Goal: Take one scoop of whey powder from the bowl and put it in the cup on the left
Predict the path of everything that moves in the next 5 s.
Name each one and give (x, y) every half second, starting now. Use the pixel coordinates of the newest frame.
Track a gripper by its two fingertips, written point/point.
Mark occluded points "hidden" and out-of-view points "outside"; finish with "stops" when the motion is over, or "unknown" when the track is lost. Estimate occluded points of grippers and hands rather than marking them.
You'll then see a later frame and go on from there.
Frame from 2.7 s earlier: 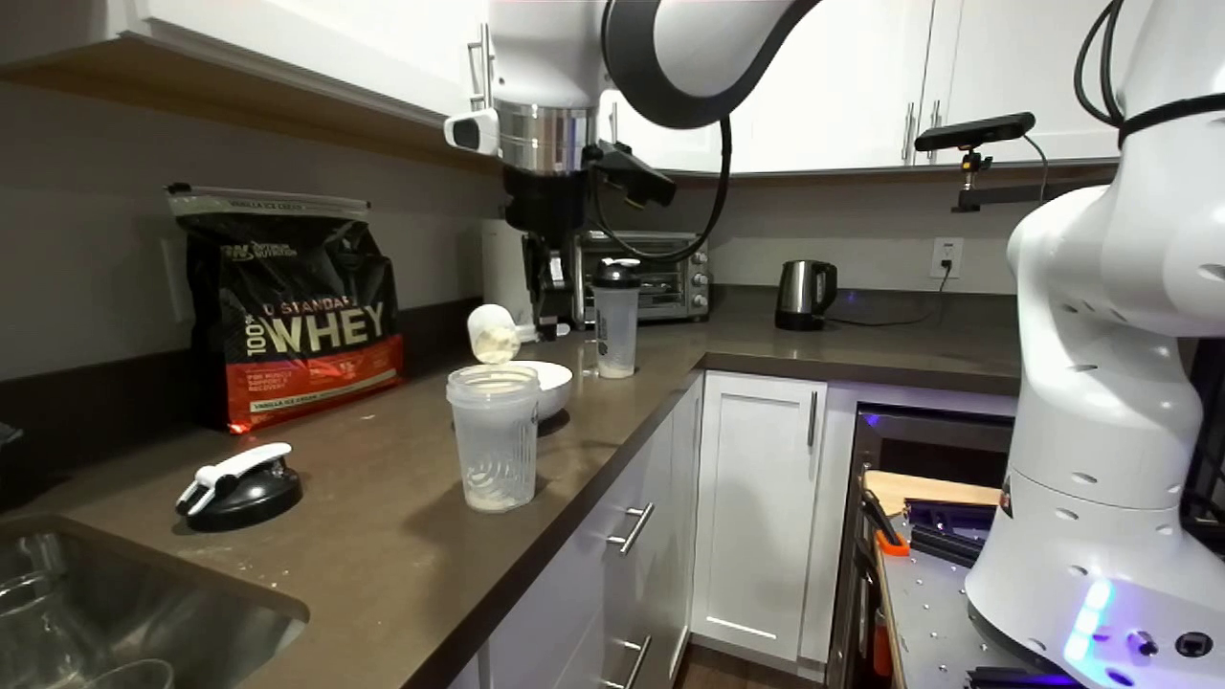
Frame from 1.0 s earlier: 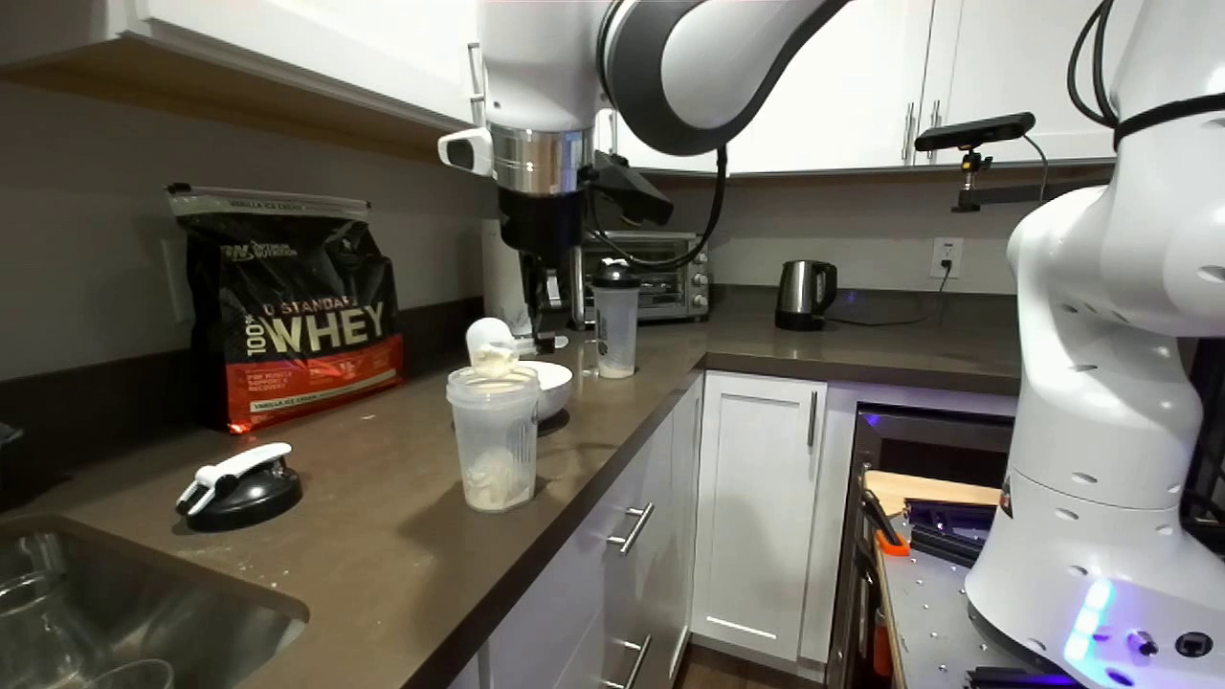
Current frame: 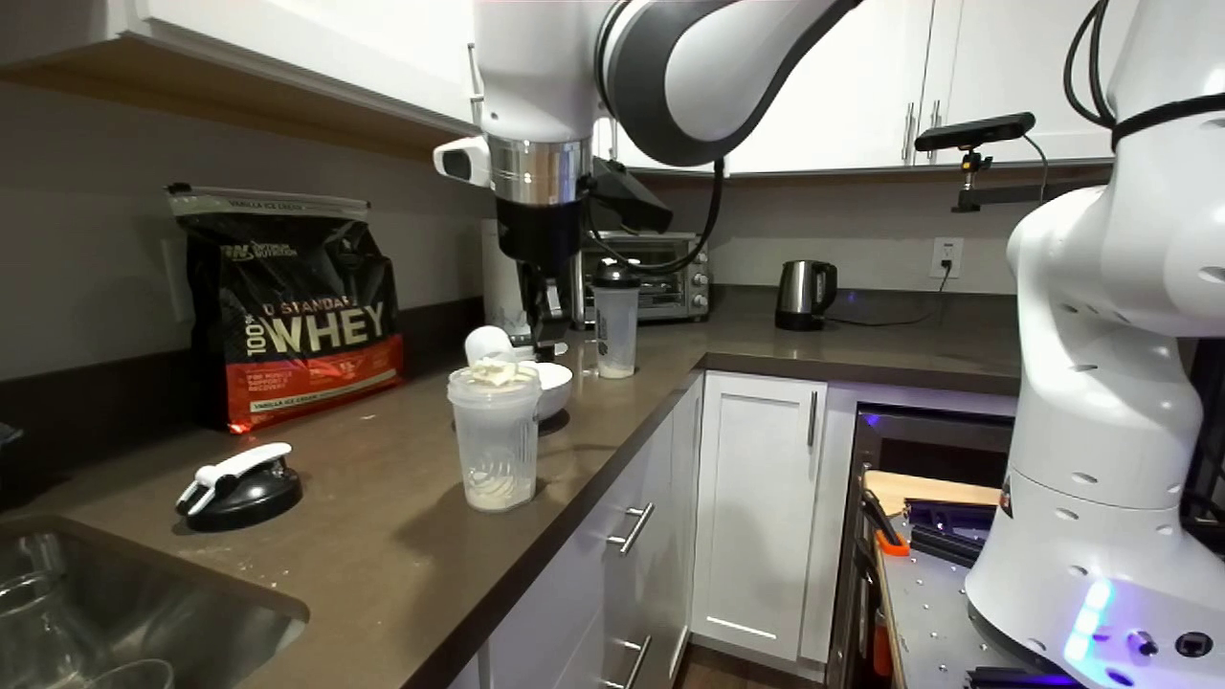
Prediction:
translucent plastic scoop: (500, 350) (497, 349) (494, 348) (490, 340) (486, 331) (489, 328) (492, 326) (496, 324) (506, 330) (515, 335) (521, 339)
gripper: (542, 356)/(543, 358) (542, 358)/(543, 360) (536, 355)/(537, 357) (532, 344)/(533, 346) (526, 332)/(527, 335) (535, 340)/(536, 343) (539, 342)/(540, 344) (532, 323)/(532, 325) (541, 330)/(542, 332) (549, 338)/(549, 340) (553, 340)/(552, 342)

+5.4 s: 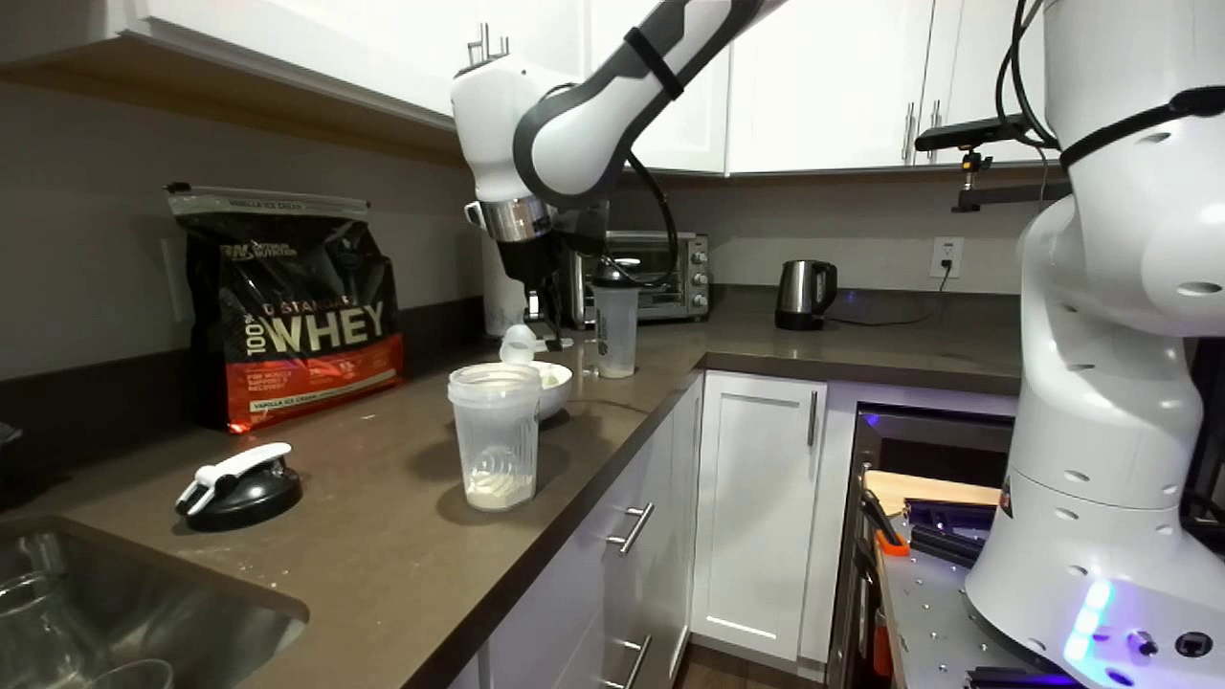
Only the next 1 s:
translucent plastic scoop: (524, 346) (534, 359) (538, 371)

